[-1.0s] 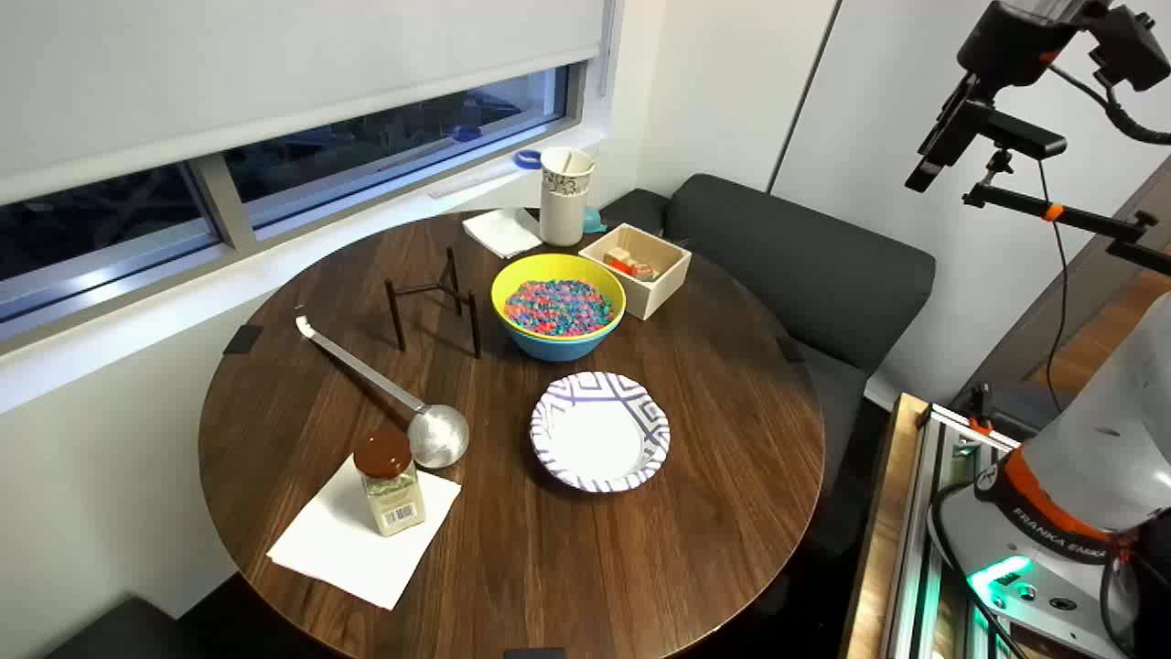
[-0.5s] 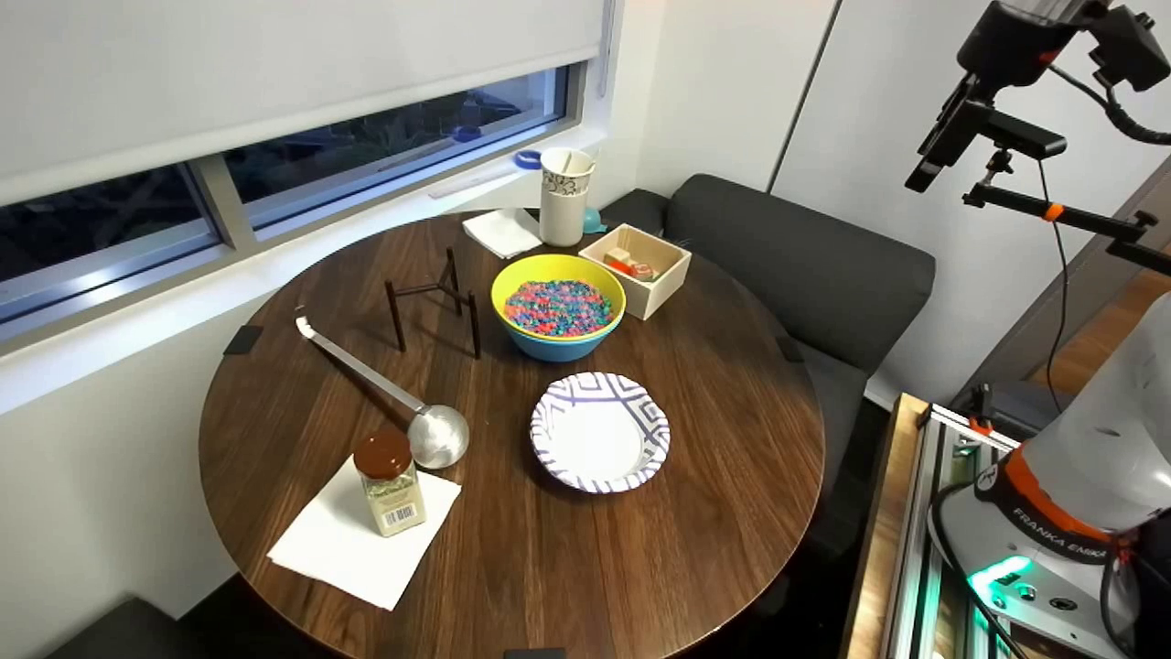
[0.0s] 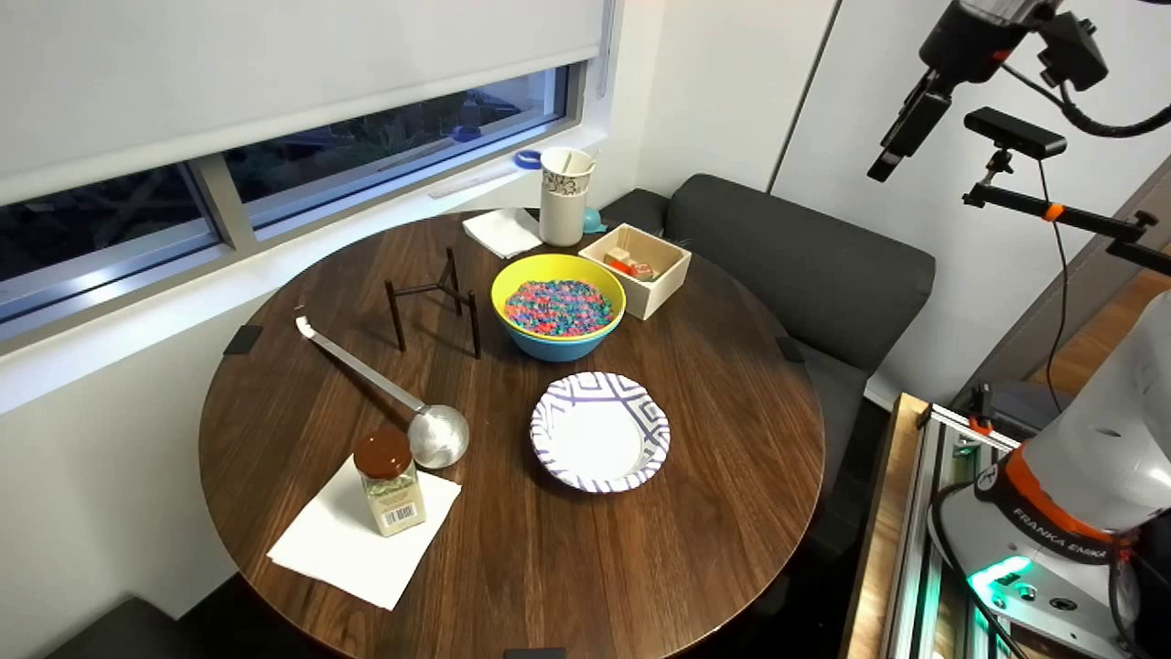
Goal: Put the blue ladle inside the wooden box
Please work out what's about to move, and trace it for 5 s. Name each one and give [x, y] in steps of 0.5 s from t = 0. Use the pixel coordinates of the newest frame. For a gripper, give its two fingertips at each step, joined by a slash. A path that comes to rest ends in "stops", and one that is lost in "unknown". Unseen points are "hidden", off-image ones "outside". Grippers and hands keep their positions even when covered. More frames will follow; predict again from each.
gripper: [886, 148]/[875, 179] [807, 156]/[793, 181] [739, 163]/[724, 186] [699, 168]/[681, 191] [685, 186]/[672, 211] [684, 185]/[672, 210] [665, 200]/[655, 222] [656, 203]/[648, 224] [642, 222]/[638, 236] [634, 230]/[632, 238] [630, 229]/[628, 235]

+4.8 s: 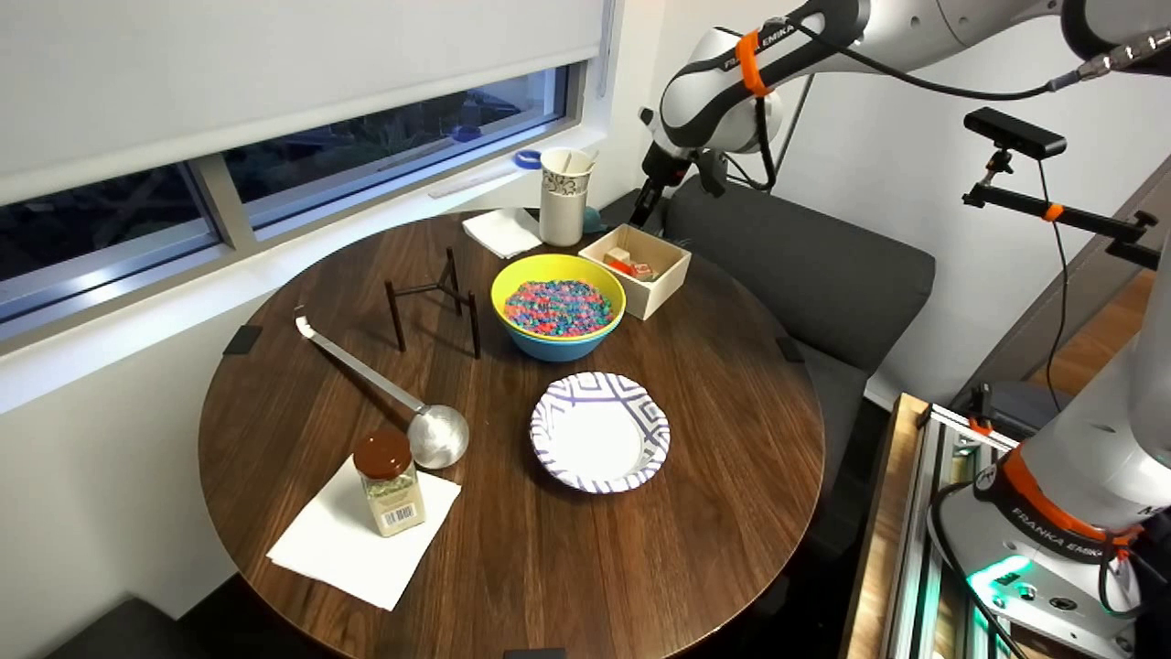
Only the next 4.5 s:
blue ladle: [613, 223] [611, 220] [621, 217] [632, 214] [636, 219] [634, 231] [632, 244] [628, 253] stops
gripper: [631, 229]/[629, 237] [632, 227]/[629, 233] [666, 218]/[665, 223] [687, 206]/[685, 211] [682, 228]/[682, 234] [687, 242]/[689, 247] [680, 247]/[681, 253] [670, 243]/[675, 255] [661, 205]/[670, 225] [662, 143]/[656, 161]

